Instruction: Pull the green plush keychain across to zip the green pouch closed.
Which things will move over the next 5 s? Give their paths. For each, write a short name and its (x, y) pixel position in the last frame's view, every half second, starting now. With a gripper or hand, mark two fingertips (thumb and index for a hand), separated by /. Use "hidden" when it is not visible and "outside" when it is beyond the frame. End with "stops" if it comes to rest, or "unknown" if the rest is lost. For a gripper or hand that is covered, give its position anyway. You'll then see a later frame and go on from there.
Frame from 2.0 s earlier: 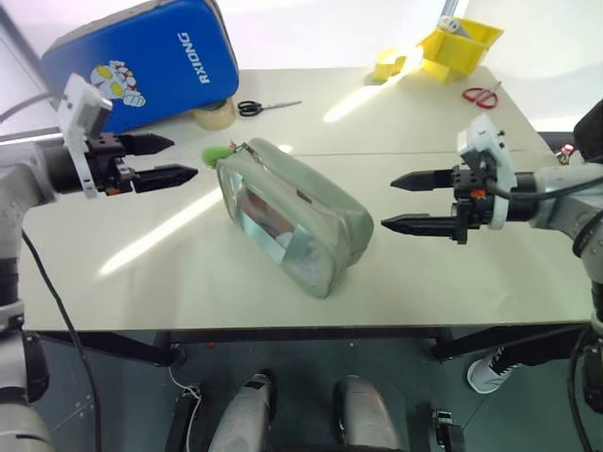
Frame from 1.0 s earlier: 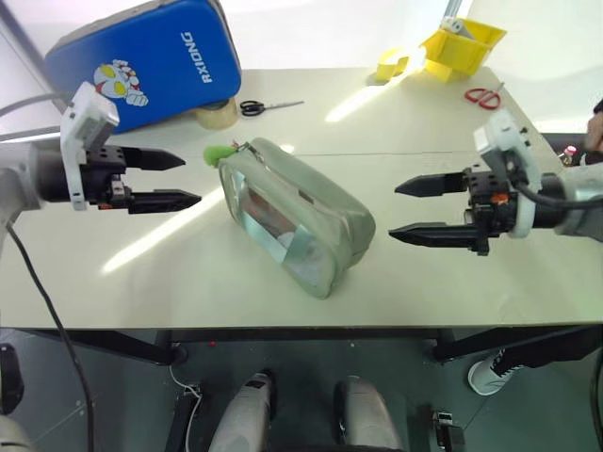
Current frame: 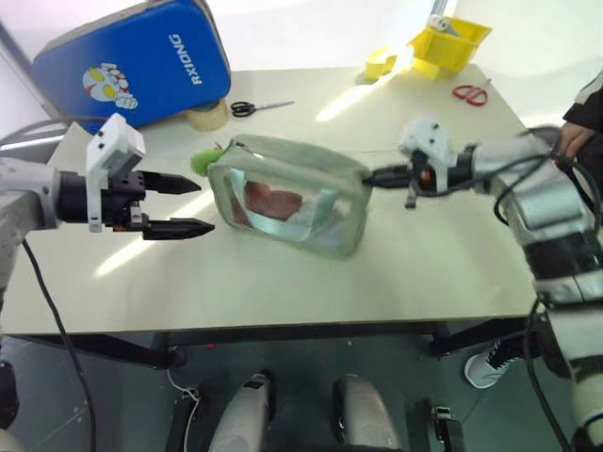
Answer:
green pouch with clear window: (290, 196) (301, 183) (298, 181) (298, 181) (302, 185) (301, 197) (304, 196) (302, 195) (300, 192) (298, 190) (297, 187)
green plush keychain: (207, 162) (218, 169) (215, 167) (215, 167) (220, 177) (216, 187) (219, 185) (216, 185) (215, 183) (213, 180) (221, 158)
left gripper: (202, 188)/(216, 227) (201, 184)/(216, 222) (179, 184)/(200, 218) (175, 182)/(197, 215) (169, 176)/(191, 210) (158, 169)/(184, 202) (158, 167)/(182, 200) (169, 166)/(192, 198) (186, 174)/(208, 201) (204, 184)/(220, 203) (222, 169)/(224, 174)
right gripper: (362, 175)/(362, 182) (364, 153)/(366, 177) (332, 115)/(330, 165) (301, 148)/(301, 183) (316, 163)/(312, 174) (312, 177)/(309, 192) (352, 149)/(347, 195) (371, 173)/(363, 197) (369, 174)/(361, 189) (368, 174)/(359, 185) (365, 172)/(357, 184)
human hand: (570, 156)/(558, 153) (561, 152)/(550, 147) outside (549, 151)/(543, 148) (552, 151)/(546, 146) (551, 148)/(546, 143) outside (556, 144)/(547, 142) (557, 146)/(547, 143) stops

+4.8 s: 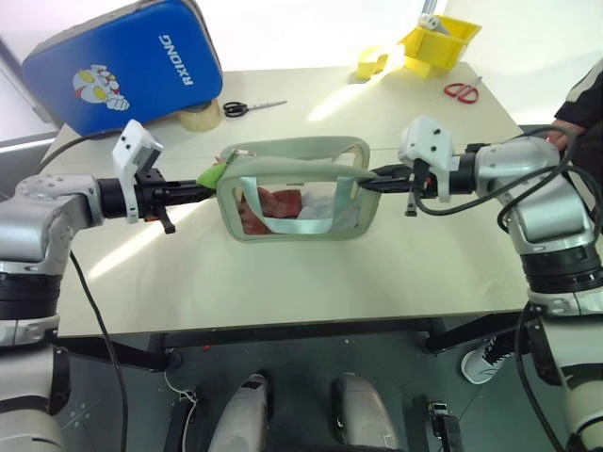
green plush keychain: (212, 176) (235, 132) (253, 140) (268, 147) (268, 146) (268, 146) (262, 149) (257, 152) (255, 145) (314, 136) (380, 143)
left gripper: (215, 186)/(217, 192) (234, 144)/(236, 147) (233, 131)/(242, 158) (222, 132)/(239, 176) (212, 165)/(234, 199) (225, 182)/(227, 186) (220, 186)/(221, 189) (214, 189)/(216, 193) (215, 190)/(217, 193) (216, 193)/(218, 196) (217, 195)/(219, 198)
right gripper: (366, 172)/(358, 184) (364, 172)/(356, 184) (363, 171)/(355, 183) (361, 170)/(354, 181) (361, 169)/(352, 181) (361, 169)/(352, 181) (309, 149)/(301, 182) (258, 128)/(250, 184) (257, 140)/(250, 167) (313, 132)/(308, 143) (377, 135)/(373, 144)

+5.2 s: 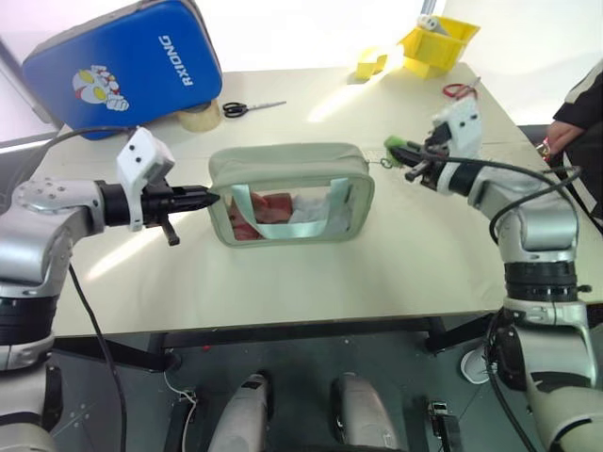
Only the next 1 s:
green plush keychain: (397, 151) hidden (367, 218)
left gripper: (219, 195)/(220, 198) (219, 193)/(220, 196) (211, 178)/(218, 190)
right gripper: (394, 142)/(390, 151) (372, 185)/(368, 191) (401, 158)/(386, 185)

